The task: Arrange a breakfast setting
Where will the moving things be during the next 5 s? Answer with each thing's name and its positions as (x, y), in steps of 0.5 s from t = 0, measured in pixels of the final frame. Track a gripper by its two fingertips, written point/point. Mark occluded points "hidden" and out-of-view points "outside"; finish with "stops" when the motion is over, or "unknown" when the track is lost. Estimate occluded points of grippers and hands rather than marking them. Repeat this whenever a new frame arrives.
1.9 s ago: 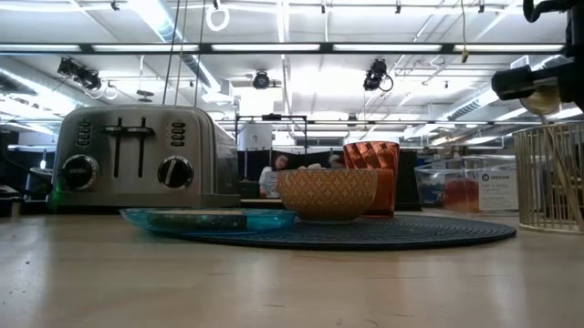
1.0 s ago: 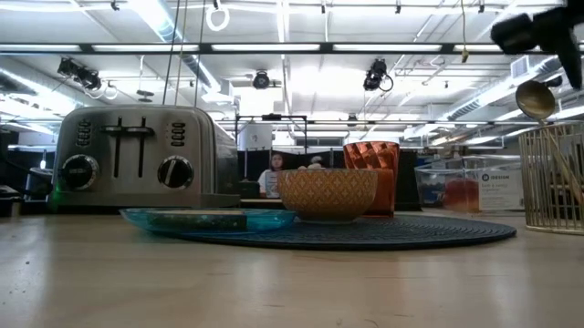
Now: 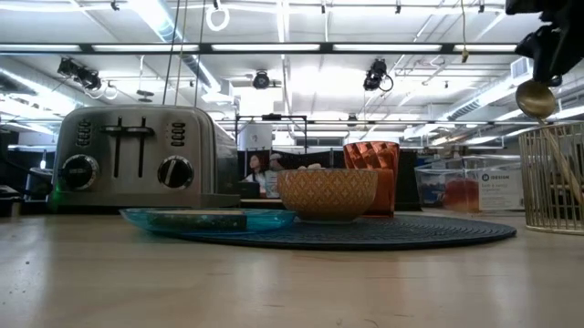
gold spoon: (554, 141) (554, 141) (555, 141) (552, 136) (545, 114) (531, 56) (514, 2) hidden (368, 3) (352, 5) (350, 12)
robot's right gripper: (557, 59)/(540, 71) (533, 79)/(523, 85) (527, 87)/(524, 88) (527, 87)/(525, 88) (519, 62)/(517, 62) (511, 17)/(510, 18) outside outside outside outside outside

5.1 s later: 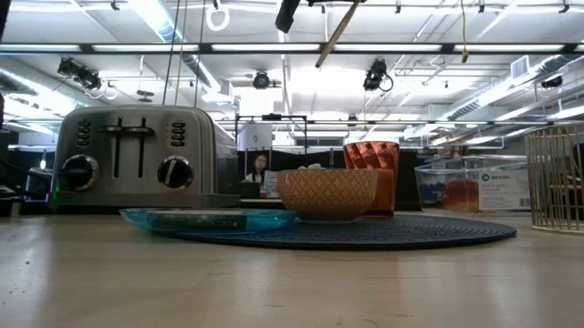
gold spoon: (349, 14) (352, 11) (346, 20) (347, 13) (347, 13) (348, 15) (358, 7) (390, 14) (440, 40) (438, 100) (439, 167)
robot's left gripper: outside (349, 5)/(350, 3) (327, 15)/(328, 13) outside outside outside outside outside outside outside outside
robot's right gripper: outside outside outside (329, 8)/(339, 16) (332, 6)/(338, 11) (333, 8)/(335, 10) outside (367, 6)/(369, 9) (429, 35)/(433, 38) (426, 100)/(431, 102) (437, 168)/(443, 168)

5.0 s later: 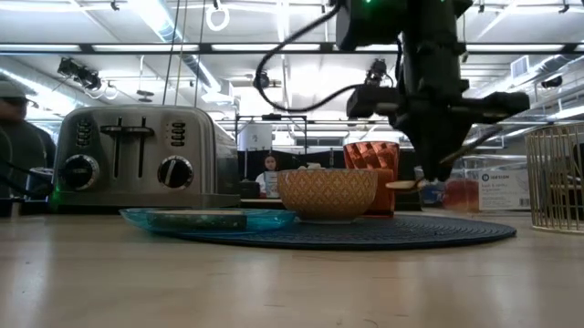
gold spoon: (438, 166) (448, 188) (441, 195) (432, 200) (426, 207) (426, 214) stops
robot's right gripper: (437, 165)/(442, 165) (452, 193)/(457, 193) (440, 191)/(445, 191) (438, 199)/(443, 199) (434, 209)/(439, 209) (428, 208)/(440, 208) (426, 198)/(437, 198) (427, 119)/(439, 121) (428, 91)/(437, 94) (424, 109)/(432, 111) (429, 139)/(433, 140)

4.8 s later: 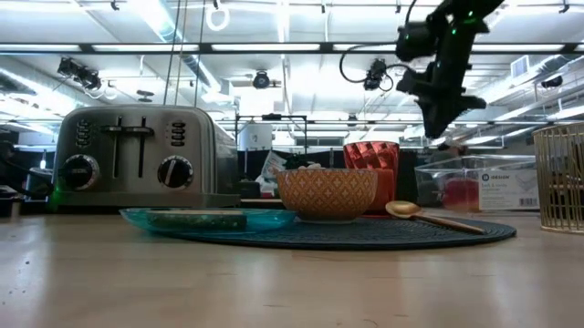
red apple: (462, 195) (462, 195) (462, 195) (461, 194) (462, 194) (468, 193) (469, 192) (468, 191) (467, 190) (461, 178) (461, 157)
robot's right gripper: (426, 127)/(432, 128) (431, 149)/(435, 149) (437, 164)/(439, 163) (441, 176)/(442, 175) (435, 181)/(437, 179) (443, 184)/(449, 183) (444, 188)/(449, 187) (447, 188)/(448, 188) (444, 178)/(444, 178) (437, 159)/(438, 159) (437, 136)/(438, 136)

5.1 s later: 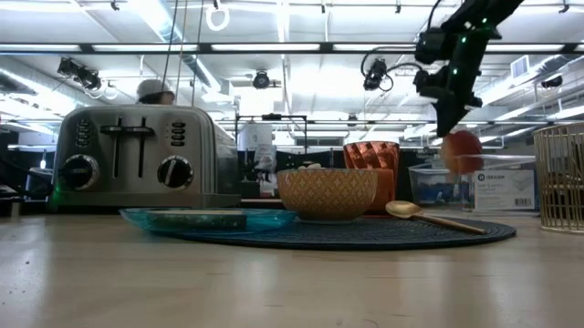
red apple: (462, 152) (458, 129) (437, 108) (400, 90) (350, 81) (301, 71) (276, 91) (267, 130) (259, 169) (257, 186) (257, 186)
robot's right gripper: (437, 130)/(438, 130) (432, 102)/(432, 102) (414, 83)/(414, 83) (383, 59)/(383, 59) (336, 31)/(337, 32) (285, 20)/(285, 20) (251, 51)/(251, 52) (243, 105)/(244, 105) (241, 144)/(242, 144) (241, 153)/(242, 153) (237, 153)/(241, 155)

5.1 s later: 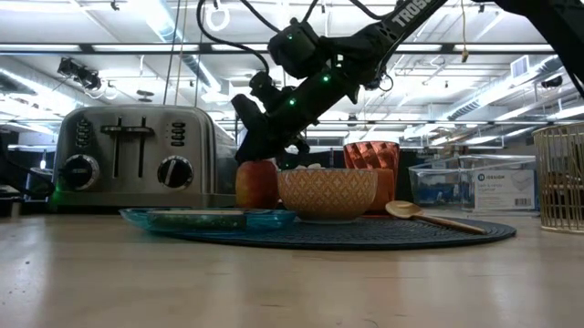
robot's right gripper: (236, 152)/(241, 153) (233, 130)/(242, 135) (243, 61)/(251, 68) outside outside outside outside outside outside outside outside

